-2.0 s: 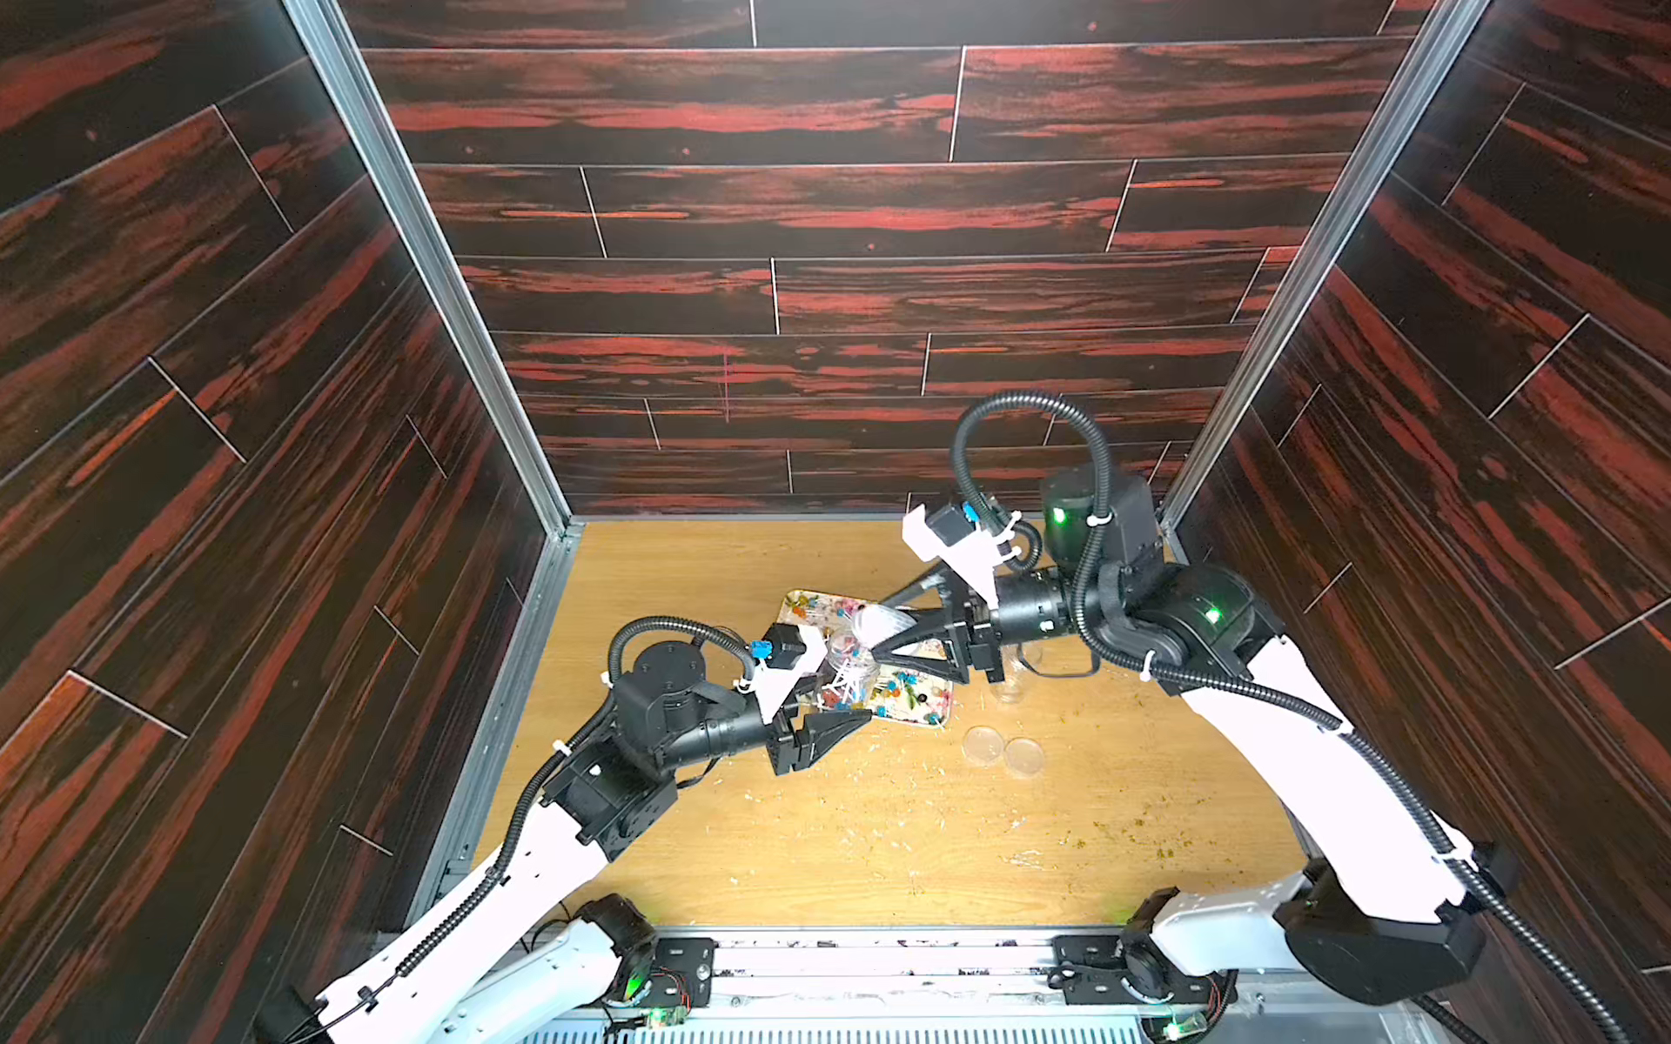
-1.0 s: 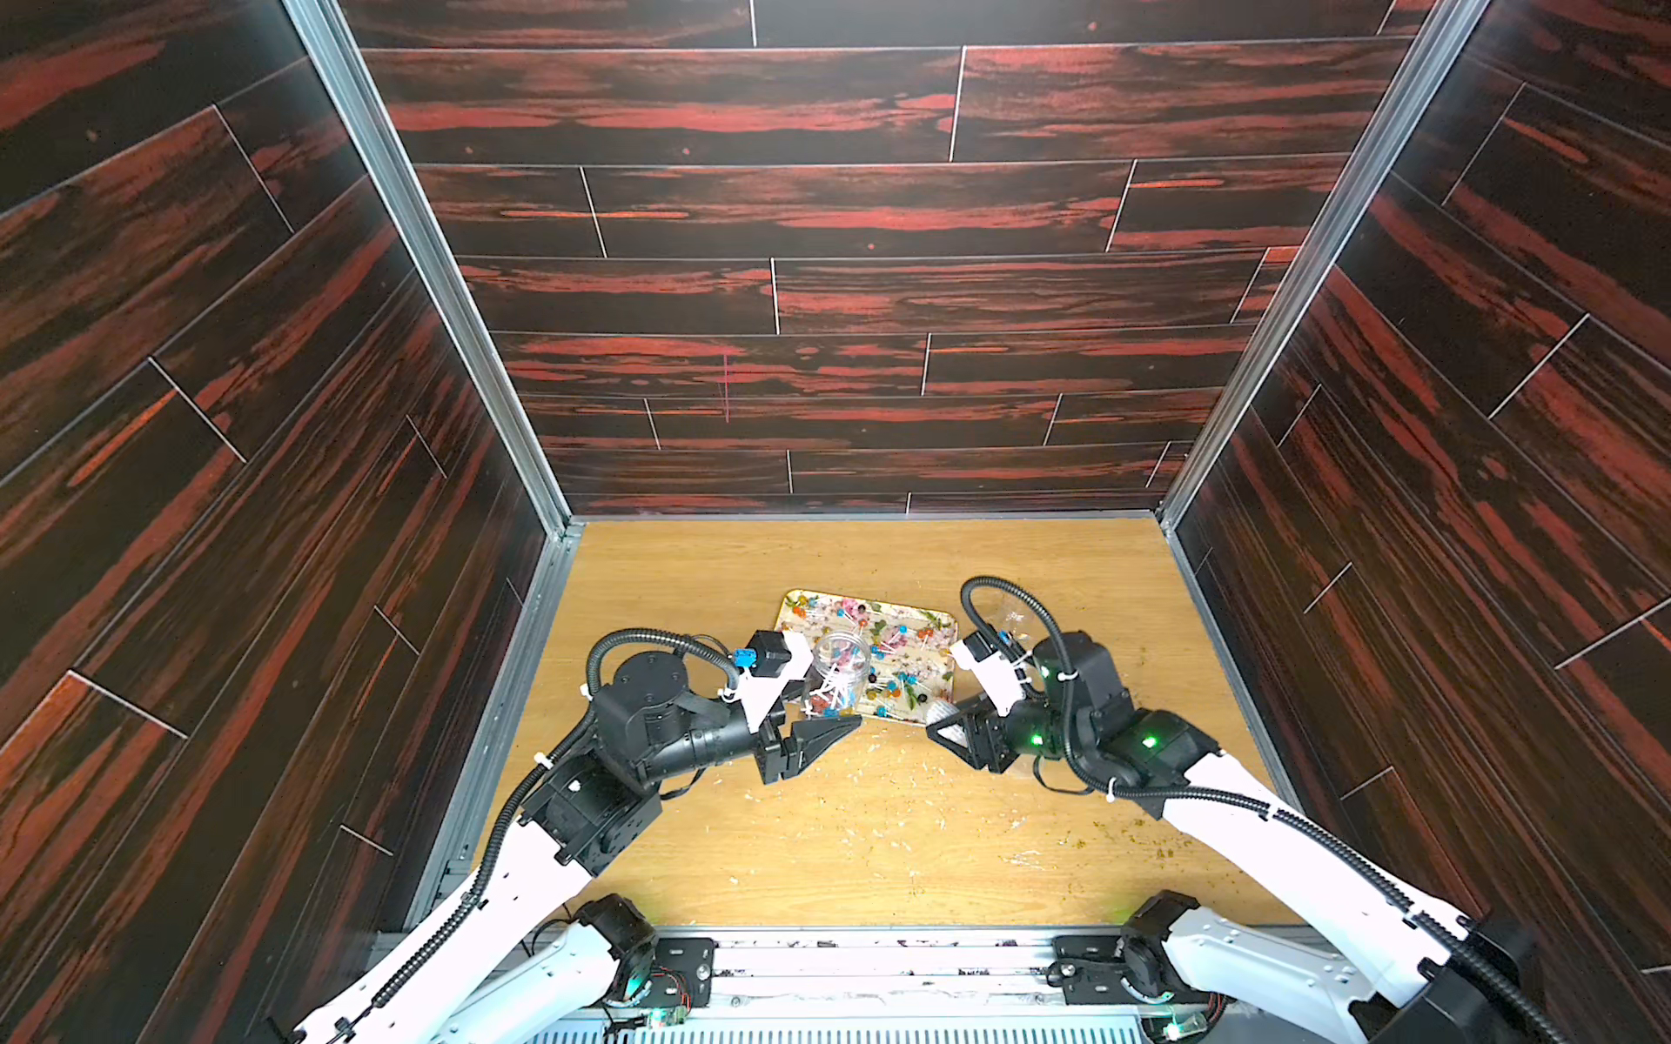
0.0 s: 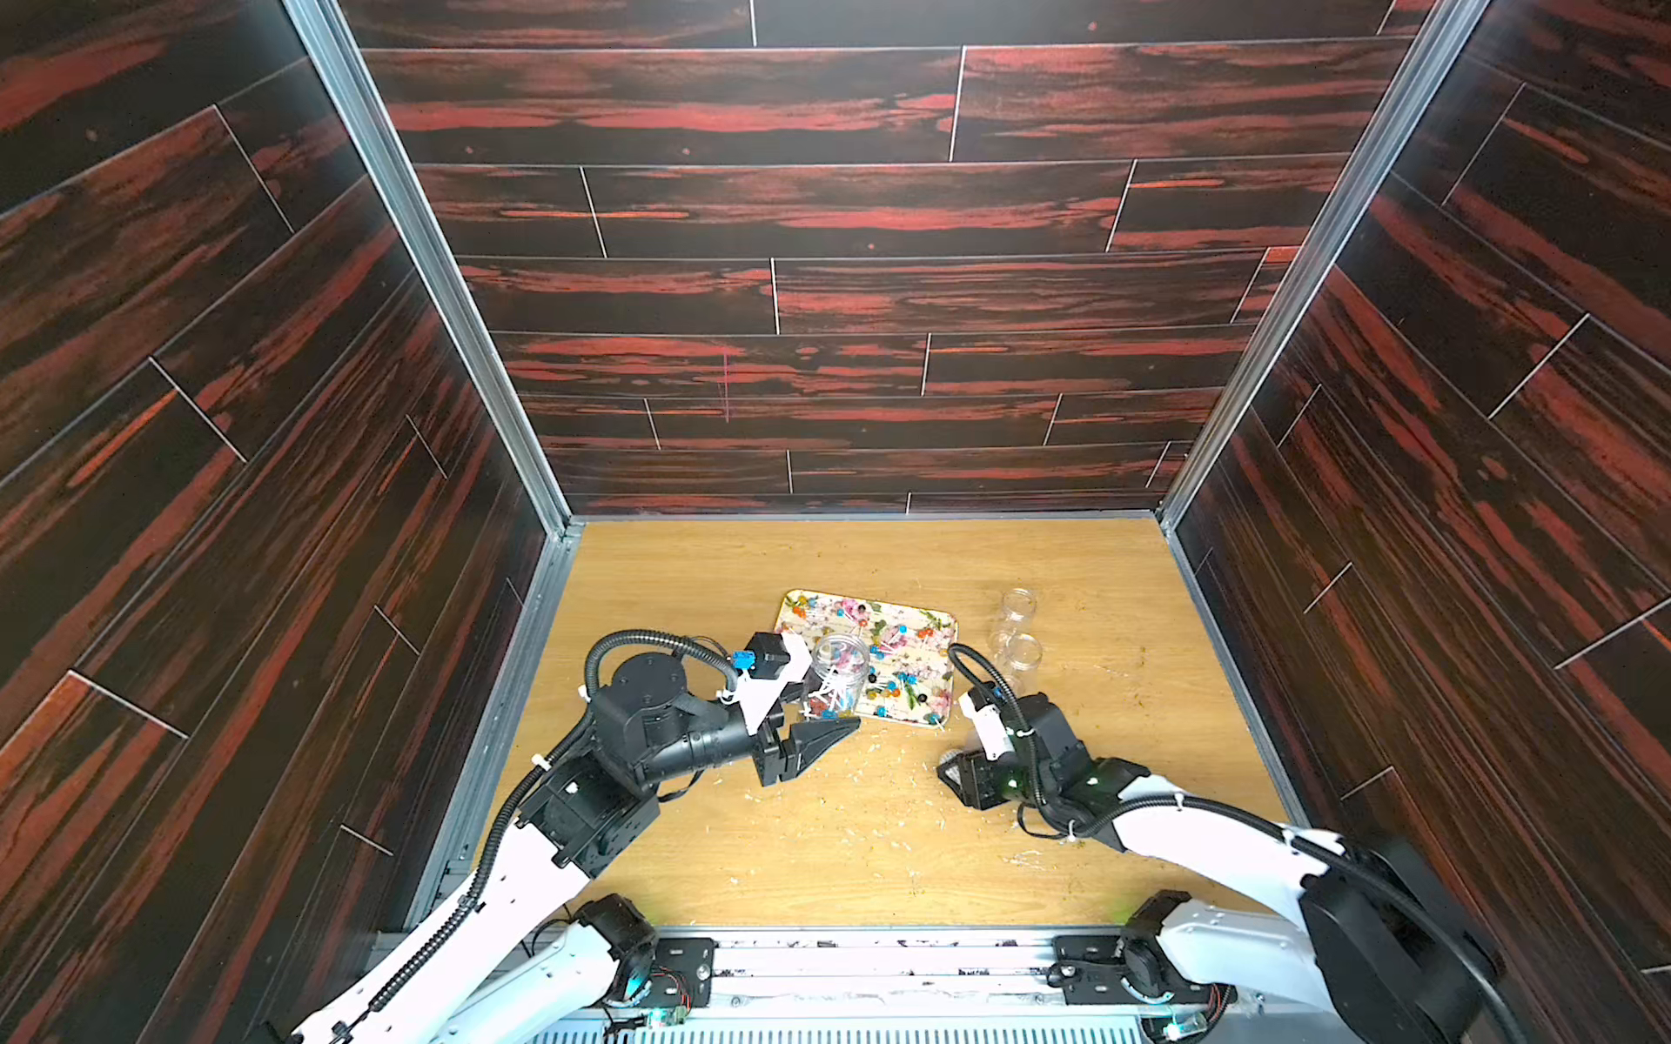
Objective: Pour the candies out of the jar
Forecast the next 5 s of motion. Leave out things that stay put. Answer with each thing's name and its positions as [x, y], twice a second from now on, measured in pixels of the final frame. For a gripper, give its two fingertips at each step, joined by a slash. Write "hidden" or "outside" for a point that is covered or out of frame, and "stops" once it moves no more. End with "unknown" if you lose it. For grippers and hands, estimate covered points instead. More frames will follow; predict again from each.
clear plastic jar: [838, 679] [838, 679] [840, 677] [844, 674] [857, 669] [863, 655] [857, 649] hidden hidden hidden [807, 624]
robot's left gripper: [838, 678]/[858, 722] [838, 678]/[858, 722] [839, 678]/[859, 722] [843, 679]/[863, 721] [852, 682]/[873, 719] [843, 668]/[865, 695] [836, 676]/[858, 698] [806, 676]/[830, 699] [790, 658]/[807, 690] [788, 635]/[791, 671] [797, 625]/[792, 659]
robot's right gripper: [939, 772]/[965, 764] [925, 781]/[956, 771] [920, 780]/[956, 768] [914, 712]/[952, 696] [953, 687]/[998, 673] [995, 695]/[1040, 682] [1026, 715]/[1069, 704] [1031, 727]/[1073, 717] [1039, 734]/[1081, 725] [1041, 742]/[1083, 734] [1041, 748]/[1082, 739]

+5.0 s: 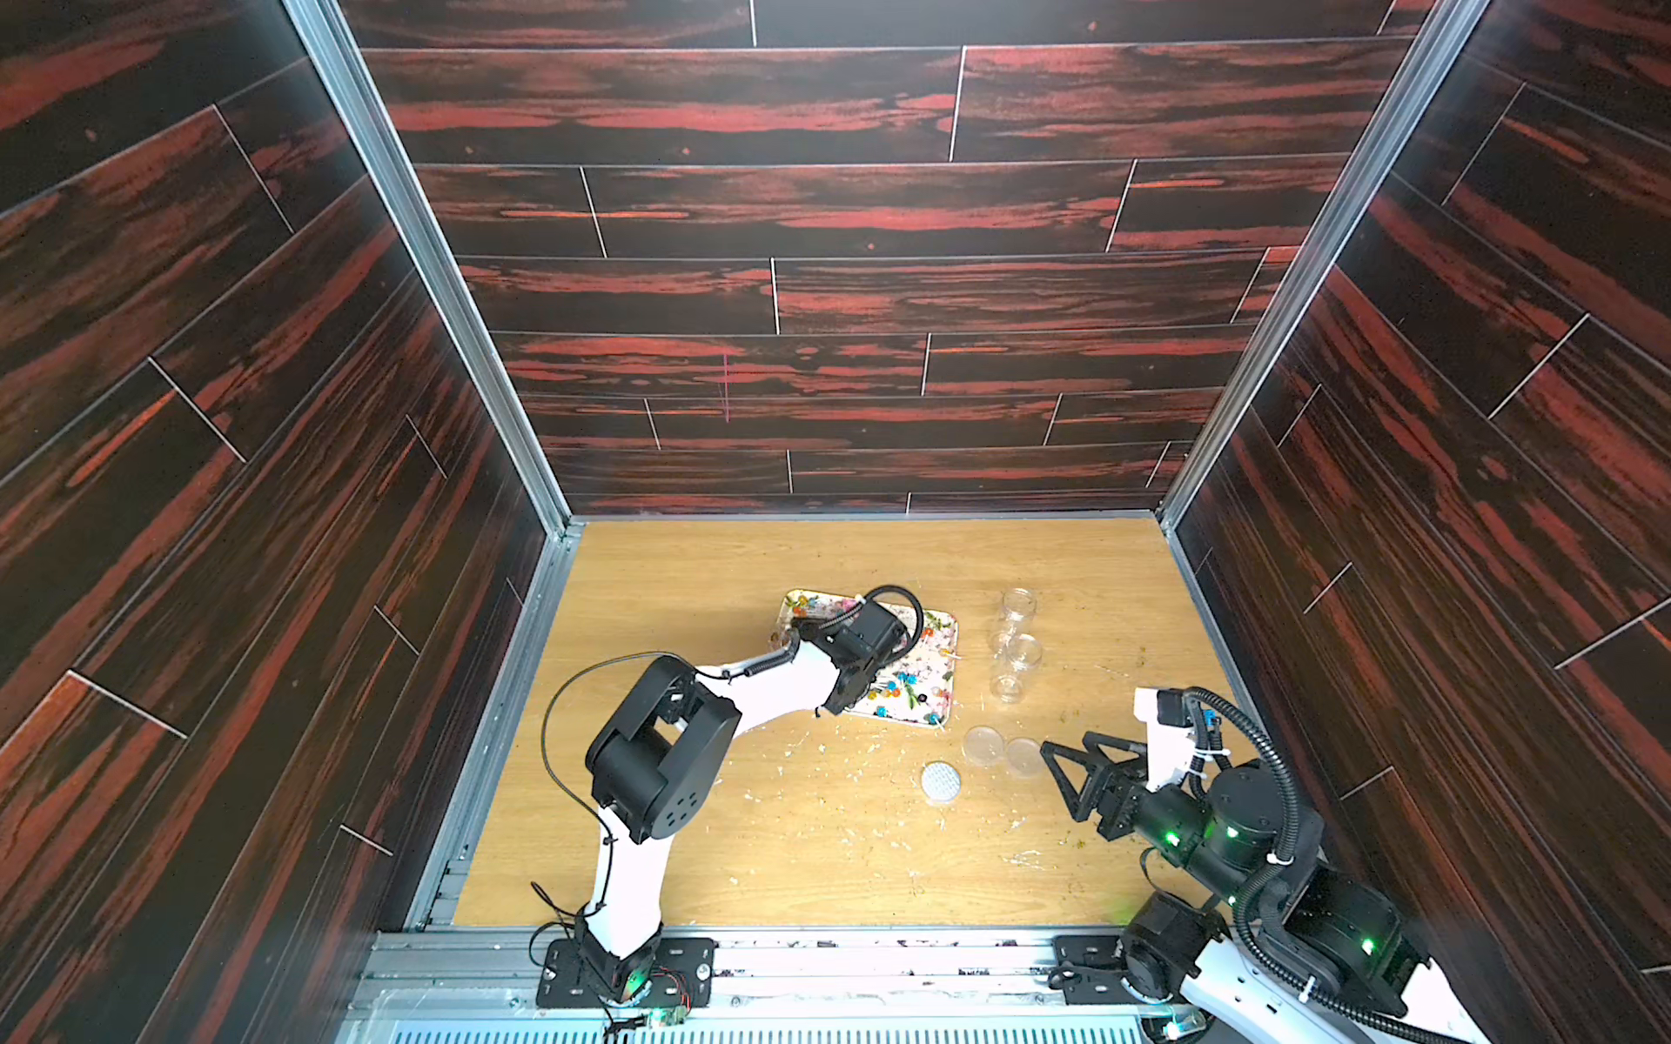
robot's left gripper: [797, 625]/[792, 659] [803, 618]/[790, 651] [802, 616]/[787, 648] [811, 619]/[792, 649] [816, 620]/[795, 649] [817, 614]/[795, 643] [808, 605]/[788, 635] [812, 586]/[794, 617] [806, 598]/[788, 629] [799, 604]/[786, 637] [779, 571]/[792, 606]

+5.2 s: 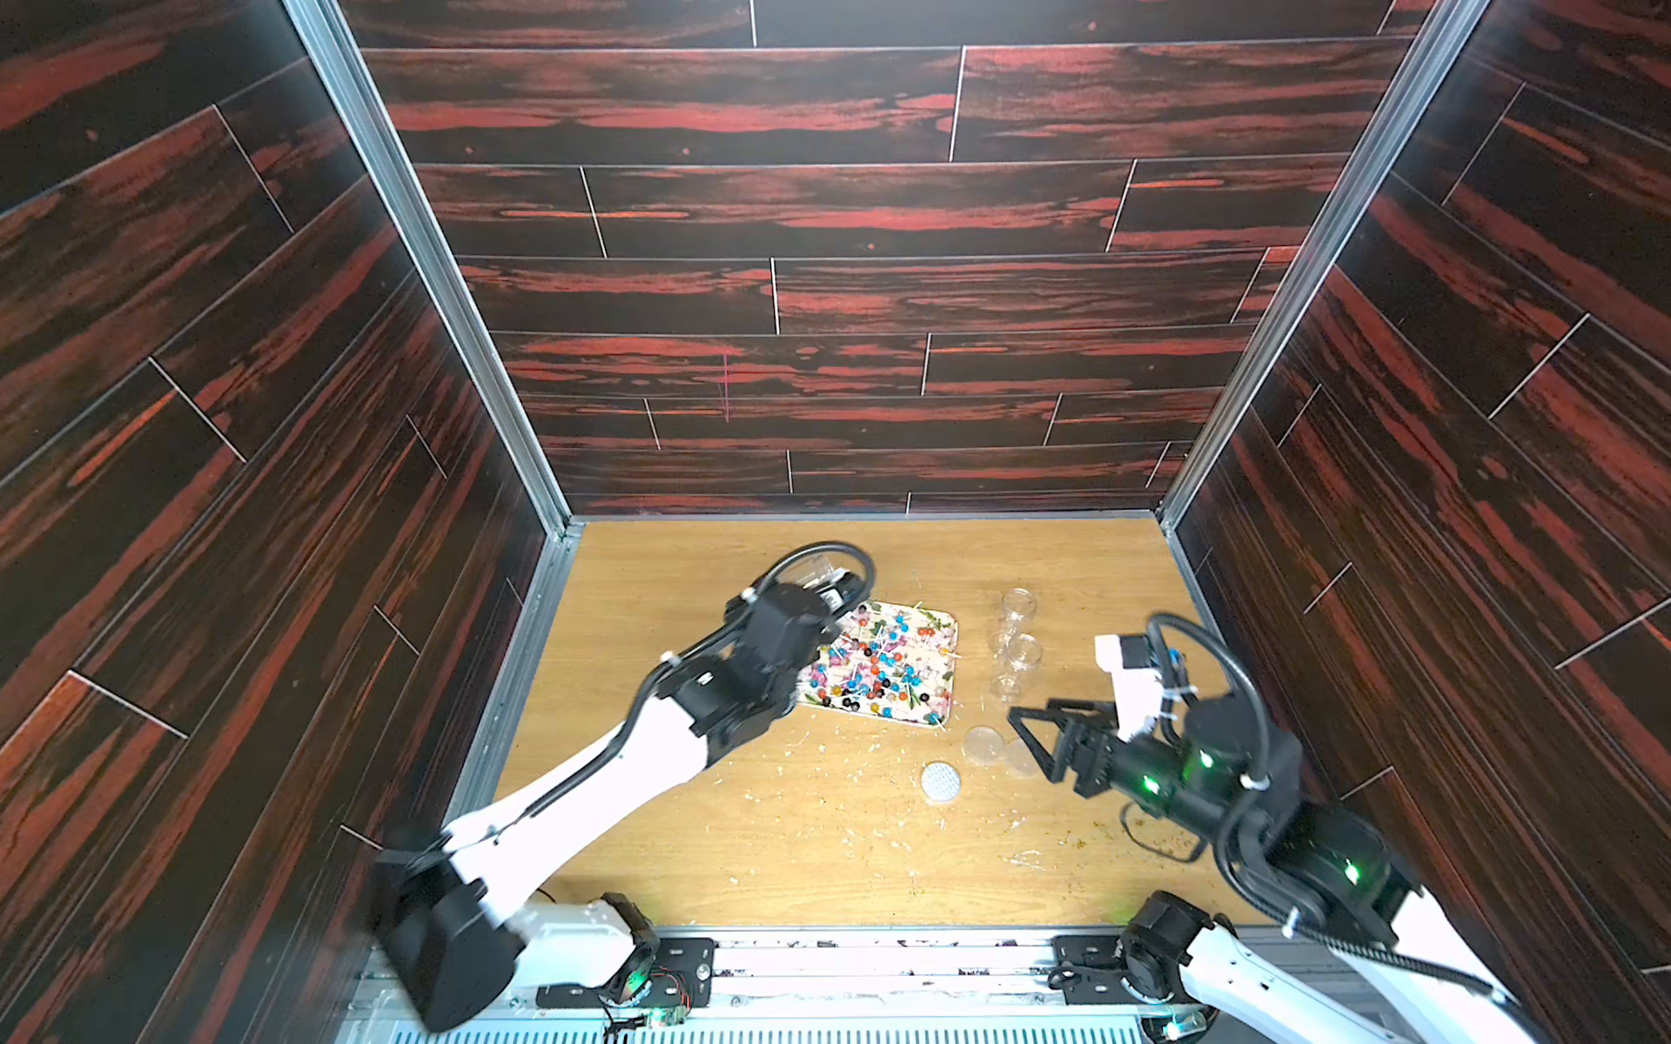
clear plastic jar: [817, 585] [830, 611] [854, 634] [858, 641] [859, 642] [862, 636] [938, 588] [1006, 582] [1037, 621] [1063, 652] [1063, 650]
robot's left gripper: [766, 580]/[789, 613] [789, 609]/[819, 646] [823, 634]/[848, 675] [830, 636]/[854, 677] [829, 635]/[856, 685] [808, 619]/[851, 691] [755, 606]/[818, 672] [761, 622]/[822, 686] stops
robot's right gripper: [1008, 714]/[1045, 706] [938, 621]/[961, 618] [884, 617]/[894, 616] [873, 630]/[881, 629] [878, 634]/[882, 633] [884, 632]/[887, 632] [968, 567]/[971, 567] [1101, 566]/[1106, 566] [1104, 616]/[1108, 616] [1091, 632]/[1095, 632] [1087, 632]/[1092, 632]

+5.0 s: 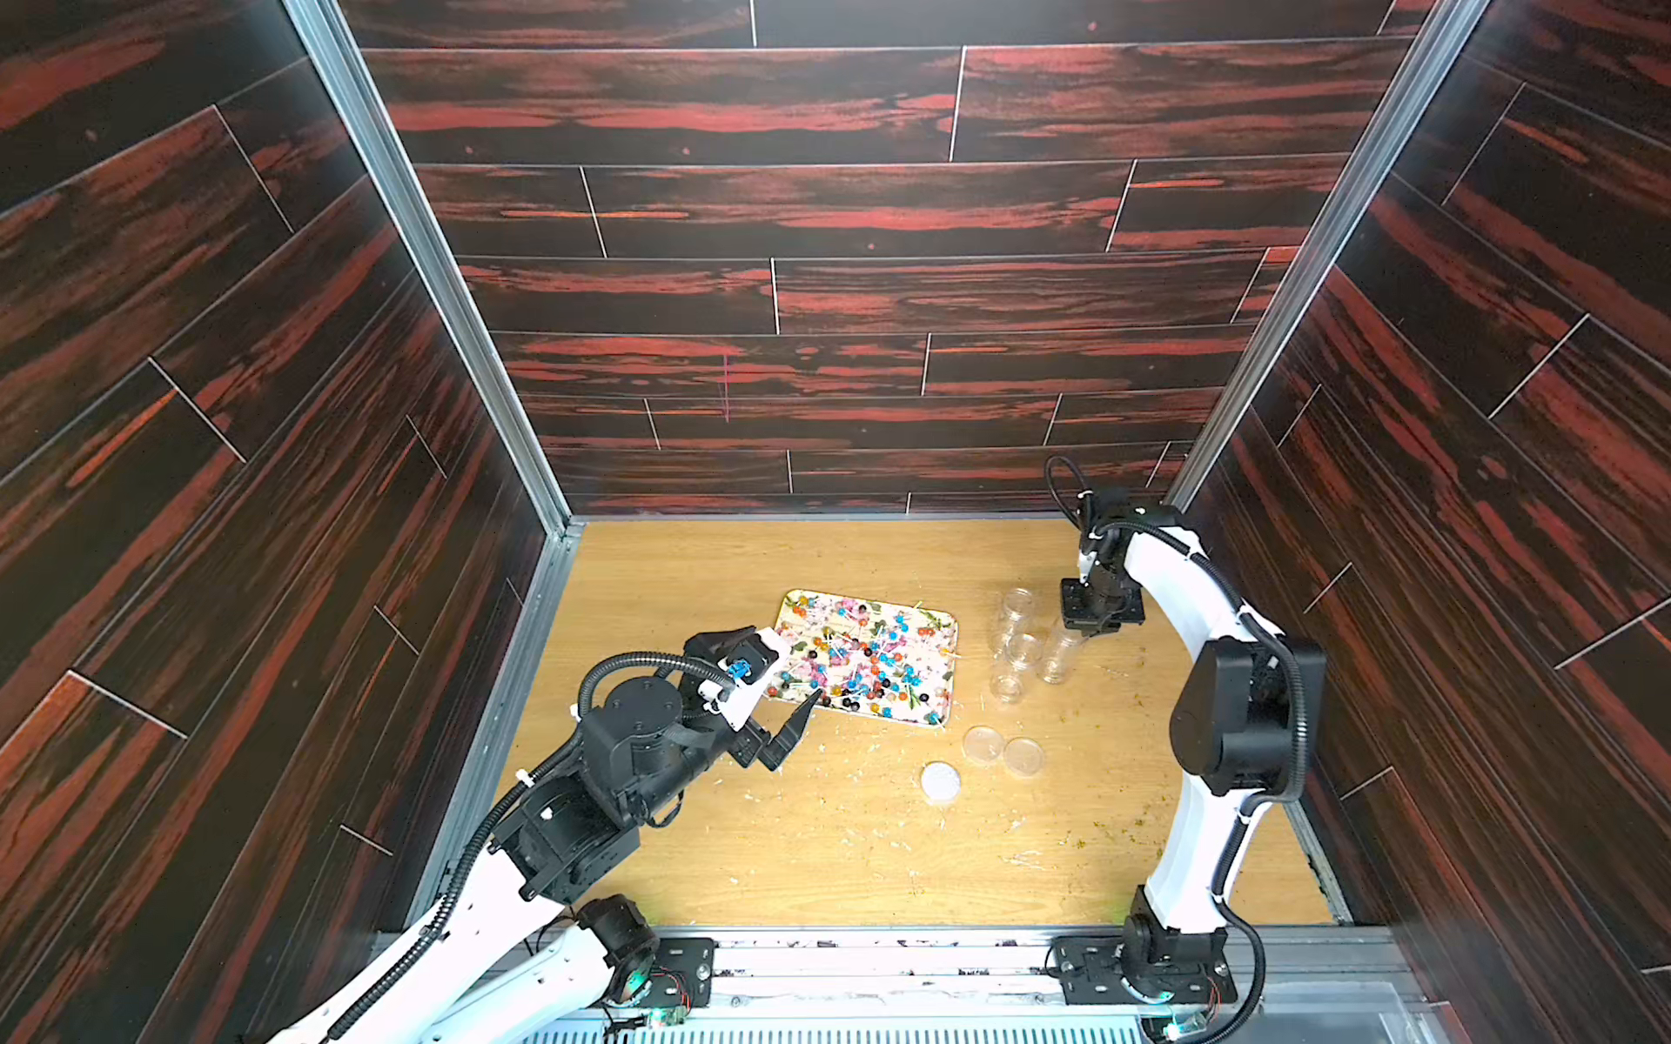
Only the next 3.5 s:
robot's left gripper: [756, 632]/[818, 693] [754, 632]/[817, 693] [727, 624]/[798, 670] [623, 651]/[696, 648] [608, 671]/[674, 661] [596, 664]/[660, 650] stops
robot's right gripper: [1087, 632]/[1092, 632] [1082, 610]/[1102, 611] [1159, 566]/[1216, 585] [1131, 688]/[1193, 718] [1090, 663]/[1153, 676] [1092, 643]/[1158, 655] stops

